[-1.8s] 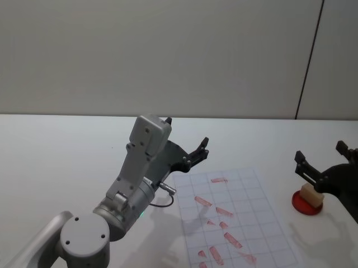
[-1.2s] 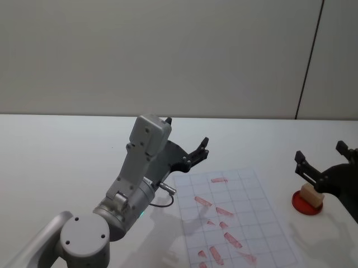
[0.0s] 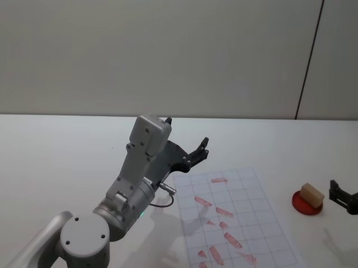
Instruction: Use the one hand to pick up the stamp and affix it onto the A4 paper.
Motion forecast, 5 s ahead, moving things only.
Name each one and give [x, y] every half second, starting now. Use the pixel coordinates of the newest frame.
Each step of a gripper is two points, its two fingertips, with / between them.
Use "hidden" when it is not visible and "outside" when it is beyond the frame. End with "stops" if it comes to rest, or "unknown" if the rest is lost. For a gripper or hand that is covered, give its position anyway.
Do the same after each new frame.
robot's right gripper: [332, 184]/outside [337, 183]/outside [333, 185]/outside [319, 188]/[353, 175] [308, 191]/[340, 177] [301, 194]/[331, 180] [297, 198]/[327, 185] [301, 196]/[319, 188] [307, 194]/[314, 191] [307, 196]/[314, 193] [306, 190]/[312, 188]

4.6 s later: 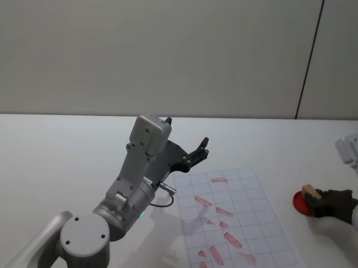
wooden block stamp: [311, 196] [309, 187] [302, 161] [281, 147] [260, 150] [249, 161] [244, 170] [238, 167] [230, 170] [233, 178] [238, 187]
robot's right gripper: [307, 196]/[313, 193] [305, 188]/[312, 185] [300, 162]/[307, 158] [277, 147]/[284, 144] [255, 148]/[262, 146] [246, 162]/[252, 158] [241, 171]/[247, 168] [235, 167]/[241, 164] [226, 170]/[233, 167] [225, 178]/[232, 175] [233, 188]/[240, 185]

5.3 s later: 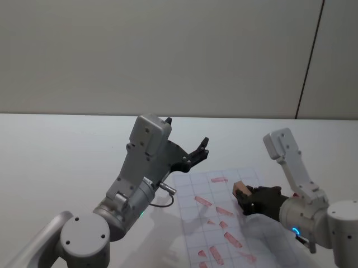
wooden block stamp: [242, 192] [246, 197] [248, 203] [248, 205] [248, 207] [249, 209] [250, 210] [250, 205] [249, 184] [253, 169] [265, 172]
robot's right gripper: [238, 193]/[245, 190] [242, 198]/[248, 194] [244, 204]/[250, 201] [244, 207]/[250, 204] [242, 214]/[248, 211] [243, 216]/[250, 214] [246, 220]/[252, 218] [246, 213]/[253, 211] [244, 189]/[251, 185] [244, 162]/[251, 158] [258, 177]/[266, 174]

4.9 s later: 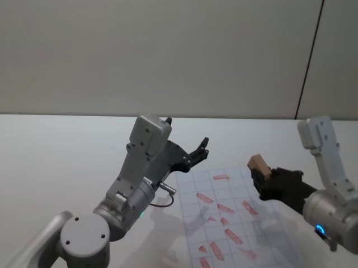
wooden block stamp: [259, 168] [288, 186] [318, 187] [329, 182] [327, 185] [322, 189] [319, 192] [318, 195] [317, 199] [317, 201] [317, 202]
robot's right gripper: [254, 172]/[261, 170] [282, 190]/[290, 188] [311, 191]/[320, 189] [325, 186]/[333, 185] [319, 187]/[327, 186] [314, 191]/[322, 191] [313, 196]/[320, 195] [312, 197]/[320, 196] [308, 197]/[323, 195] [301, 199]/[331, 194] [299, 195]/[332, 190]

